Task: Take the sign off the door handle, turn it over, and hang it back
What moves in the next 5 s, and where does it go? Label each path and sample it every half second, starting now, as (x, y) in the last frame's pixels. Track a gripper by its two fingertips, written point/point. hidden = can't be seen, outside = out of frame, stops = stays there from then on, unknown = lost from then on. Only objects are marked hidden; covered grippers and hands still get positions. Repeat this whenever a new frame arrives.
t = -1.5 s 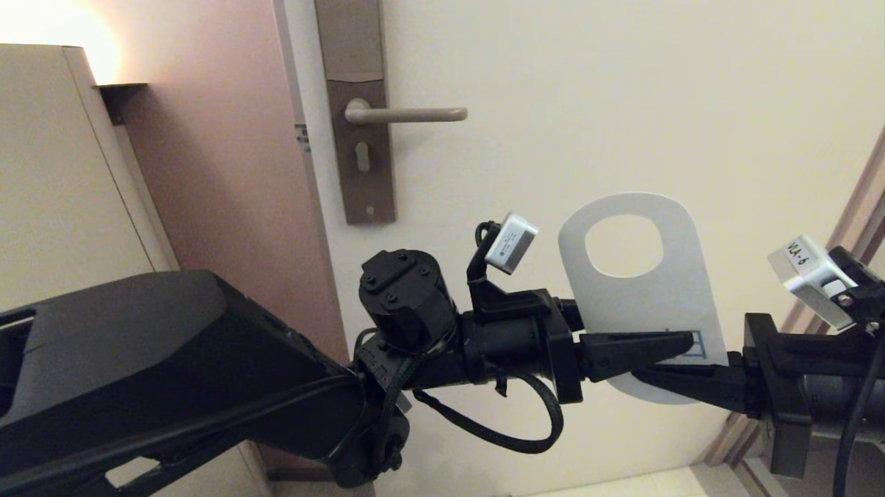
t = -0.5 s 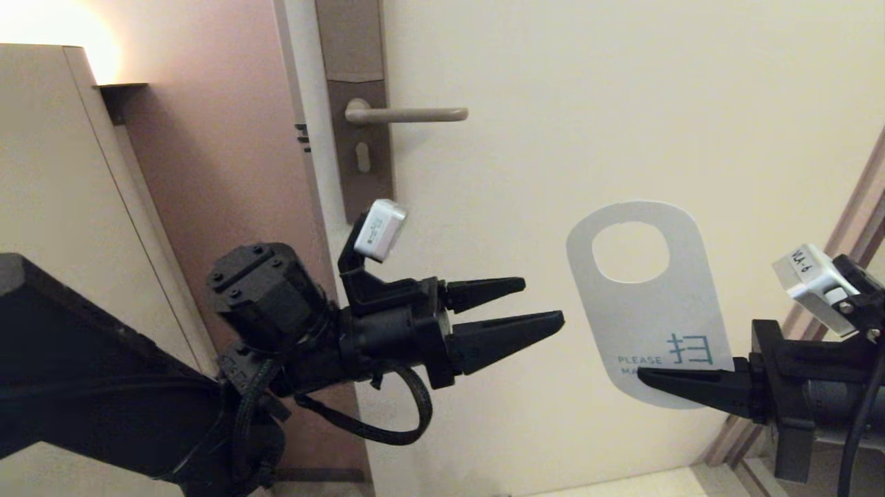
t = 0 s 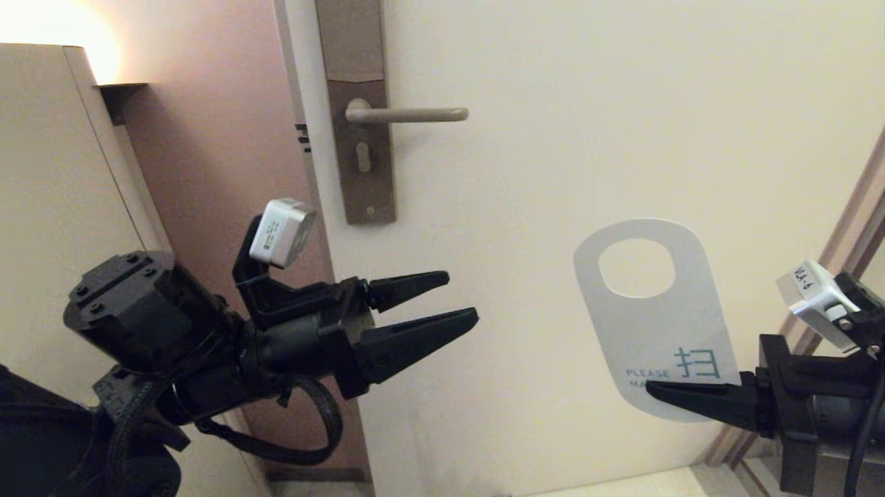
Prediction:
door hanger sign: (657, 320) (664, 317) (672, 315) (680, 312) (694, 311) (708, 310) (717, 311) (717, 320) (715, 329) (710, 338) (709, 329)
robot's left gripper: (445, 281)/(475, 323) (381, 297)/(387, 310) (298, 306)/(299, 307) (199, 318)/(200, 318) (155, 370)/(156, 370) (122, 455)/(124, 455) outside outside outside outside outside
robot's right gripper: (648, 380)/(648, 378) (656, 379)/(656, 377) (660, 375)/(661, 373) (667, 373)/(668, 371) (675, 371)/(676, 369) (689, 362)/(690, 360) (702, 364)/(703, 362) (703, 369)/(703, 367) (704, 381)/(704, 379) (699, 388)/(700, 386) (700, 388)/(701, 386)

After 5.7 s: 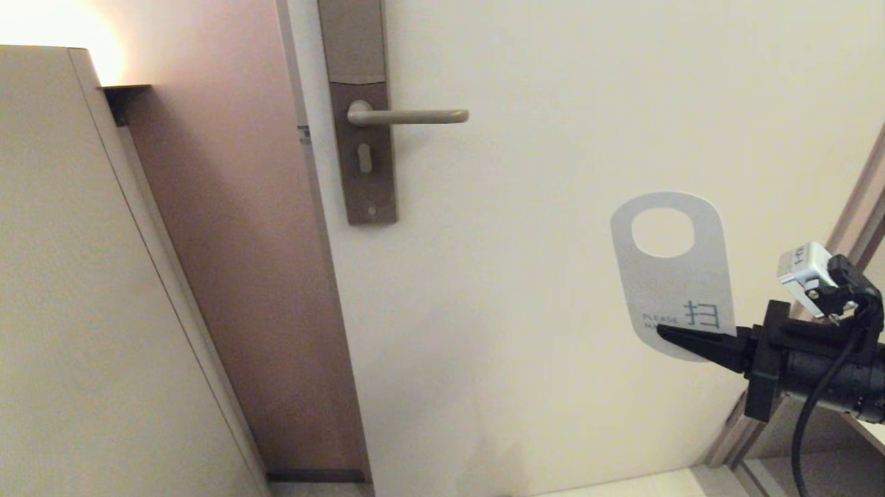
door hanger sign: (673, 276) (653, 210) (620, 191) (585, 174) (553, 158) (533, 141) (524, 135) (506, 141) (485, 152) (467, 154) (449, 154)
robot's right gripper: (661, 326)/(661, 325) (635, 263)/(636, 262) (602, 242)/(603, 241) (571, 227)/(572, 226) (550, 205)/(551, 204) (530, 190)/(531, 189) (520, 178)/(522, 177) (506, 190)/(507, 189) (485, 198)/(487, 198) (468, 194)/(469, 193) (444, 202)/(445, 201)

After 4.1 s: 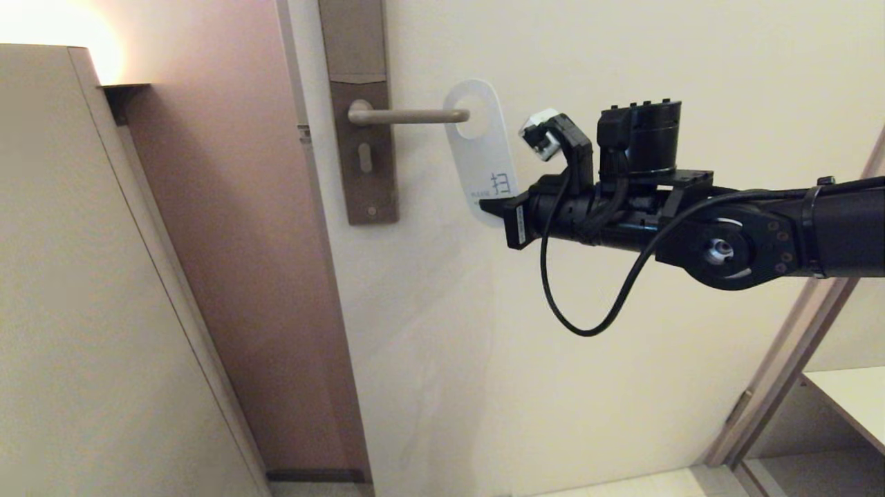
door hanger sign: (483, 153) (465, 154) (447, 154) (430, 155) (434, 160) (433, 164) (428, 163) (428, 163) (429, 163) (427, 163) (416, 166)
robot's right gripper: (483, 199)/(485, 198) (465, 195)/(467, 194) (440, 202)/(442, 201) (437, 203)/(439, 203) (441, 214)/(443, 213) (418, 224)/(450, 212) (406, 227)/(462, 205) (443, 211)/(507, 189) (463, 199)/(504, 185) (452, 183)/(453, 183) (424, 180)/(425, 180)

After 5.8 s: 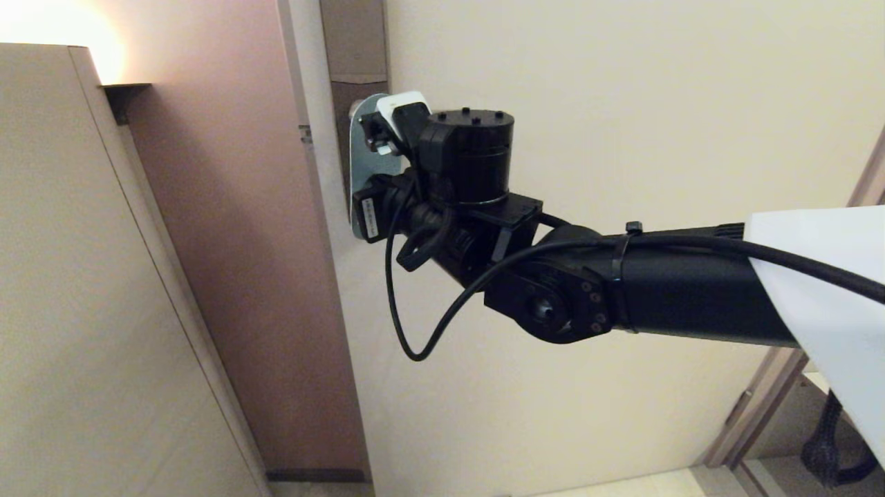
robot's right gripper: (376, 172)/(378, 172) (354, 177)/(356, 176) (341, 161)/(343, 160) (345, 176)/(346, 176) (355, 192)/(356, 192) (449, 185)/(450, 184) (715, 158)/(716, 158) outside outside outside outside

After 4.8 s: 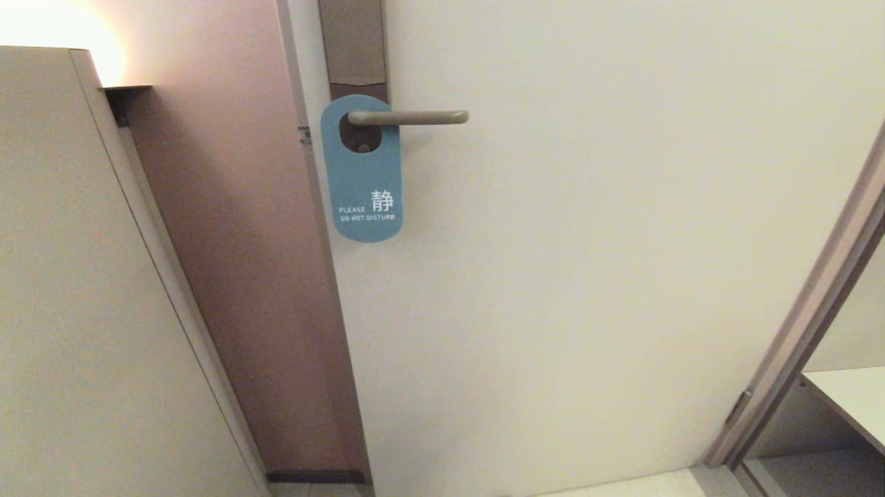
robot's left gripper: outside outside outside outside outside outside outside outside outside outside (18, 403)/(20, 404)

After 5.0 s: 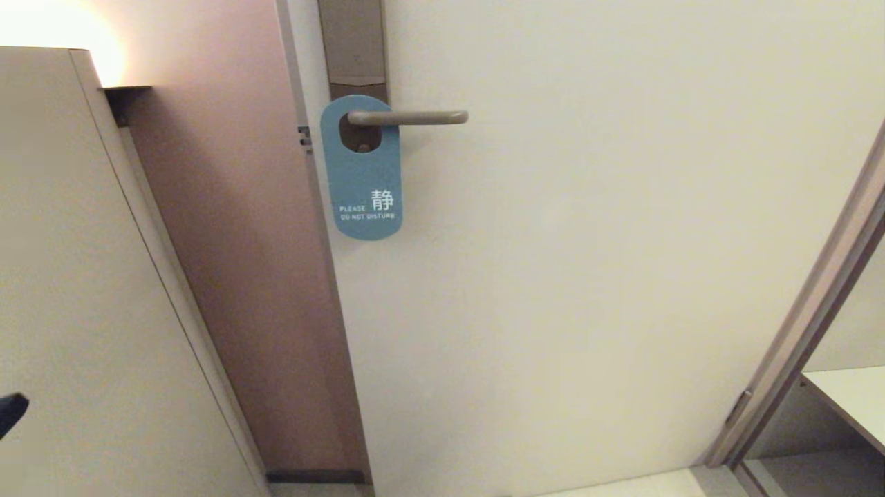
robot's left gripper: (18, 403)/(20, 404) (111, 287)/(113, 287) (184, 230)/(185, 230) (217, 204)/(217, 204) (249, 210)/(250, 210) (258, 218)/(267, 219) (258, 204)/(275, 207) (279, 195)/(288, 203) (304, 190)/(310, 198) (319, 189)/(326, 198) (336, 191)/(342, 202)

